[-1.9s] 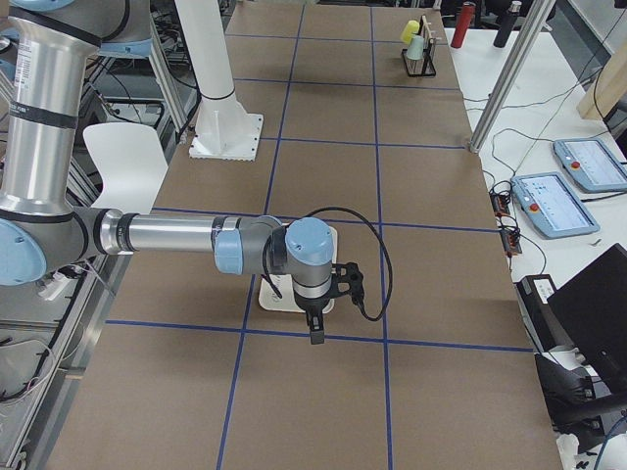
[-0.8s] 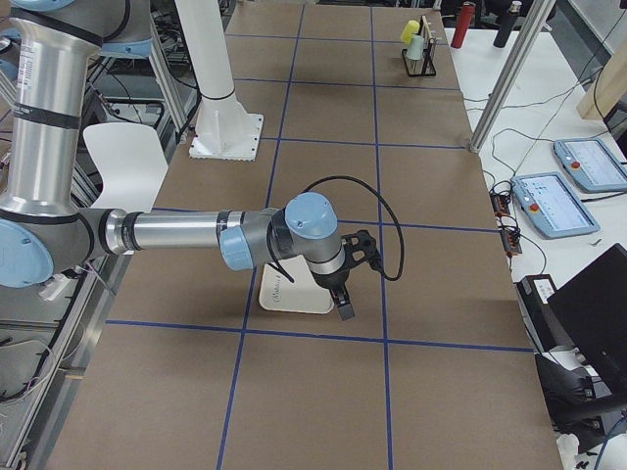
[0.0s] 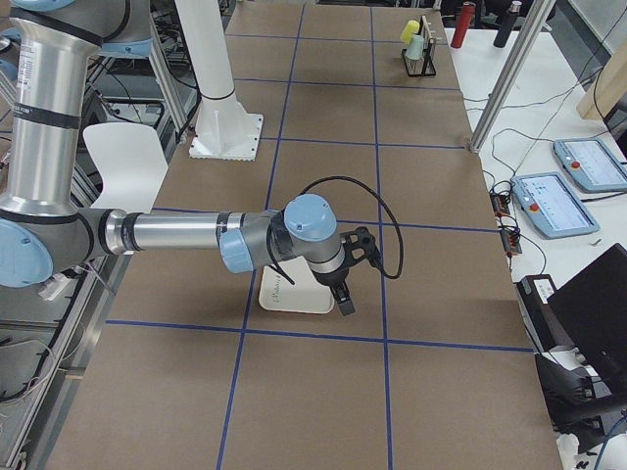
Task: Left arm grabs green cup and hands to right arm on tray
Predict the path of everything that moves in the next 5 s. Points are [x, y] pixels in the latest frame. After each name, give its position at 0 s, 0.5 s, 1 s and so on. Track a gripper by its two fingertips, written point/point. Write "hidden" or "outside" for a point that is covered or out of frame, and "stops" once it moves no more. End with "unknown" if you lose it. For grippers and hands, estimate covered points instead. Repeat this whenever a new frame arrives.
robot's left gripper: outside [412, 1]/[407, 9] [422, 16]/[419, 24] [419, 29]/[416, 38] [419, 32]/[416, 40] [419, 33]/[416, 42] [419, 37]/[416, 46] stops

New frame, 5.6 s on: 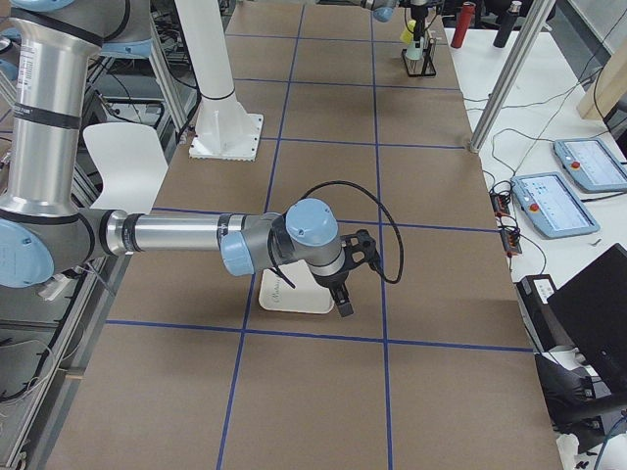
pale green cup: [415, 47] [415, 47] [415, 47] [415, 47] [415, 47] [415, 45] [415, 43] [419, 29] [419, 17] [411, 13] [403, 8]
robot's left gripper: [420, 40]/[417, 49] [421, 40]/[418, 48] [422, 39]/[418, 47] [421, 39]/[418, 48] [419, 40]/[416, 48] [419, 40]/[417, 47] [420, 38]/[417, 44] [424, 22]/[421, 29] [425, 8]/[423, 13] [420, 2]/[420, 4] [408, 2]/[407, 1]
robot's right gripper: [334, 277]/[346, 309] [334, 277]/[346, 309] [334, 277]/[346, 309] [334, 277]/[346, 309] [334, 277]/[346, 309] [334, 277]/[346, 309] [334, 278]/[346, 310] [334, 278]/[346, 310] [334, 277]/[347, 309] [342, 257]/[354, 289] [365, 208]/[376, 241]

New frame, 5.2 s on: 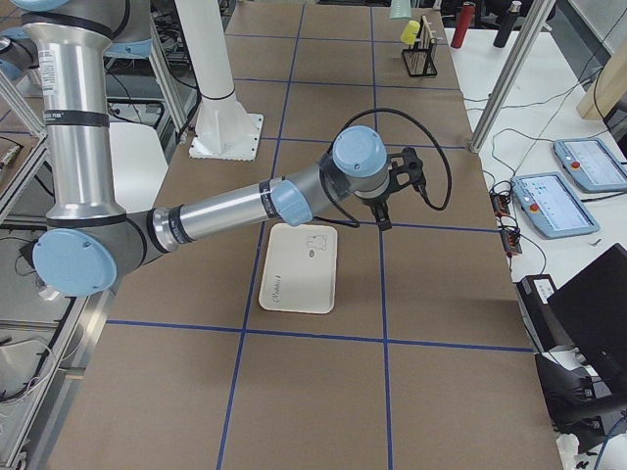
pale green cup: [401, 7] [390, 6] [380, 5] [370, 5] [363, 7] [355, 9] [349, 11] [344, 13] [339, 15] stops
robot's left gripper: [403, 2]/outside outside outside [374, 1]/outside [365, 5]/outside [357, 4]/outside [351, 5]/outside [346, 12]/outside [339, 18]/[344, 3] stops
robot's right gripper: [374, 184]/[385, 217] [393, 114]/[401, 150] [398, 70]/[399, 107] [410, 74]/[410, 110] [395, 54]/[398, 88] [371, 29]/[376, 62] [343, 14]/[350, 45] [333, 3]/[340, 32] outside/[340, 27] stops

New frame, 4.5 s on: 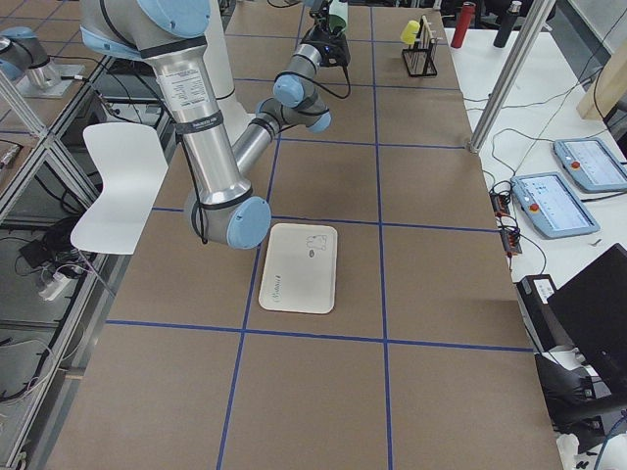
pale green cup: [338, 15] [337, 15] [336, 16] [337, 16] [338, 16] [346, 23] [366, 42] [386, 61] [400, 98] [412, 144] [396, 174]
robot's left gripper: [338, 18]/[343, 3] [336, 19]/[342, 4] [335, 19]/[341, 4] [335, 19]/[341, 4] [337, 16]/outside [340, 16]/outside [348, 17]/outside [364, 18]/outside [378, 19]/[377, 12] [393, 3]/[388, 9] outside
robot's right gripper: outside/[340, 26] outside/[338, 25] [334, 2]/[338, 18] [335, 6]/[336, 14] [335, 9]/[335, 10] [336, 11]/[337, 12] [351, 17]/[351, 18] [382, 46]/[382, 47] [405, 86]/[405, 87] [415, 135]/[415, 137] [408, 177]/[408, 178]

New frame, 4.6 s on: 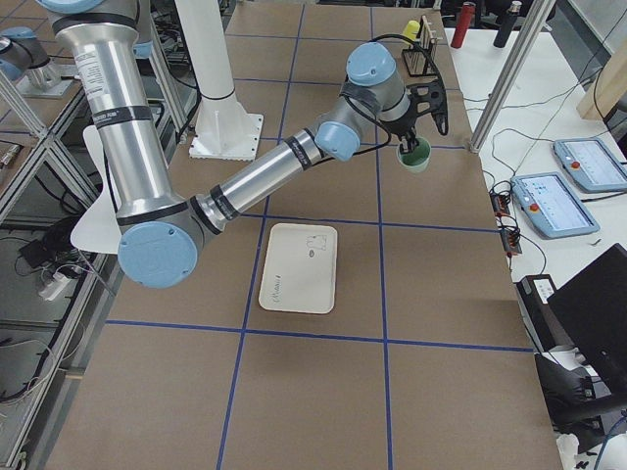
pale green cup: [414, 156] [391, 181] [367, 205] [341, 227] [311, 240] [306, 250] [303, 259] [303, 259] [303, 259] hidden hidden
robot's left gripper: outside/[389, 5] outside outside outside outside stops
robot's right gripper: [415, 147]/[415, 149] [403, 186]/[403, 187] [374, 203]/[375, 204] [338, 219]/[339, 220] [312, 230]/[312, 231] [304, 239]/[304, 240] [305, 249]/[305, 251] [309, 237]/[310, 250] [319, 223]/[320, 248] [341, 236]/[347, 263] [334, 295]/[342, 328]

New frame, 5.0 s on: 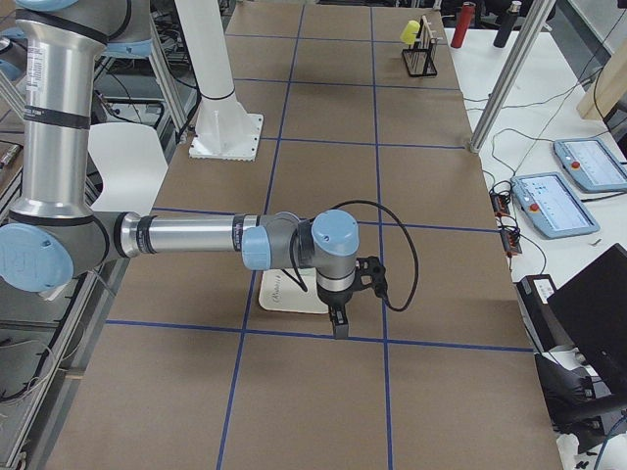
robot's left gripper: outside outside outside outside stops
robot's right gripper: [332, 298]/[340, 331] [317, 318]/[321, 353] [316, 320]/[319, 356] [317, 321]/[320, 357] [317, 321]/[320, 356] [316, 321]/[319, 357] [315, 322]/[317, 358] [314, 322]/[316, 358] [311, 324]/[313, 360] stops

